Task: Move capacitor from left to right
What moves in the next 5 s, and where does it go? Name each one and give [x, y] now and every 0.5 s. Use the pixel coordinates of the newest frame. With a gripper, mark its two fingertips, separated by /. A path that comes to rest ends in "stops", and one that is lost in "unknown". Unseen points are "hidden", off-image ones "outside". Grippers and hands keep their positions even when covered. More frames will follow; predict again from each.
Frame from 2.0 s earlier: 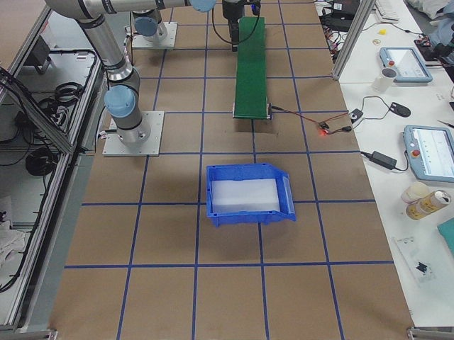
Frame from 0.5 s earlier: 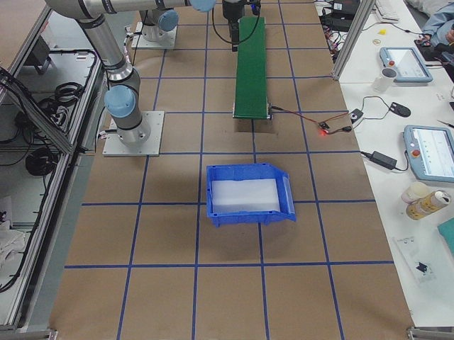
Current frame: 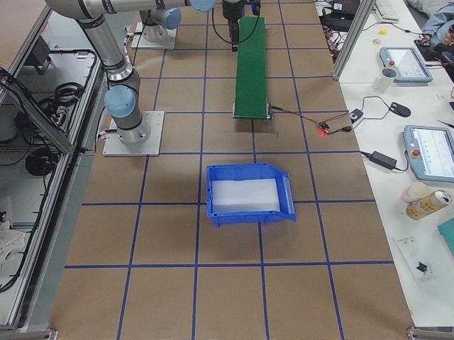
small dark cylindrical capacitor: hidden hidden hidden hidden hidden hidden [252, 8] [252, 15] [252, 22] [252, 27] [252, 32]
robot's left gripper: outside outside/[227, 1] [225, 1]/[227, 6] [226, 3]/[227, 5] outside outside/[249, 2] [252, 13]/[252, 16] [250, 20]/[250, 22] [248, 11]/[250, 17] outside/[244, 3] outside

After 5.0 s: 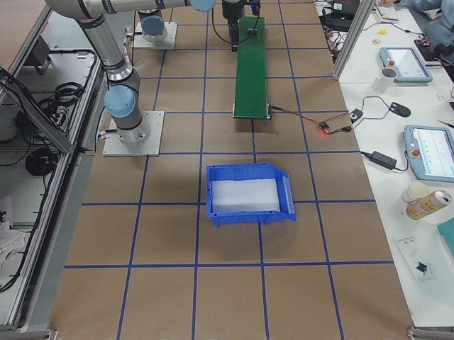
small dark cylindrical capacitor: [252, 32] [252, 36] [252, 40] [252, 43] hidden hidden hidden hidden hidden hidden hidden
robot's right gripper: [232, 39]/[234, 52] [233, 39]/[235, 52] [237, 45]/[239, 58] [247, 60]/[250, 73] [254, 74]/[256, 87] [253, 79]/[254, 93] stops

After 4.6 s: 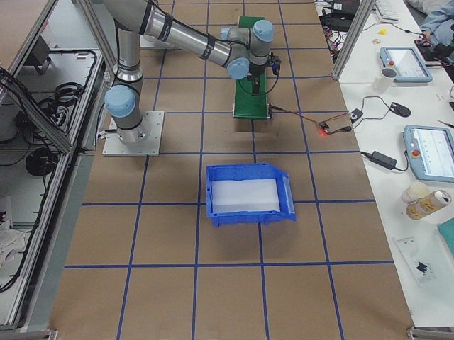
small dark cylindrical capacitor: hidden hidden hidden [252, 94] [254, 93] [259, 100] [263, 121] [258, 159] [257, 176] [257, 189] [257, 198]
robot's right gripper: [254, 81]/[254, 95] [254, 80]/[253, 94] [253, 81]/[253, 95] [253, 87]/[253, 98] [251, 93]/[251, 98] [262, 93]/[263, 98] [262, 116]/[264, 122] [256, 154]/[259, 161] [254, 184]/[258, 191] [253, 192]/[257, 198] [252, 183]/[260, 200]

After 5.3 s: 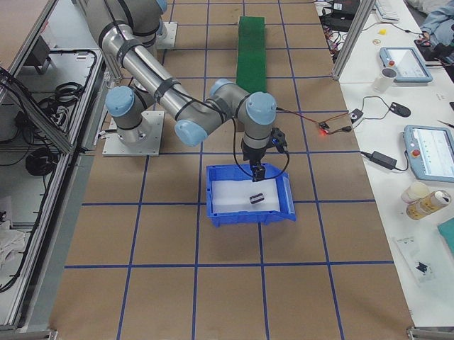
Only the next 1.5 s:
robot's right gripper: [248, 164]/[256, 184] [249, 119]/[257, 137] [248, 72]/[254, 87] [241, 46]/[246, 59]

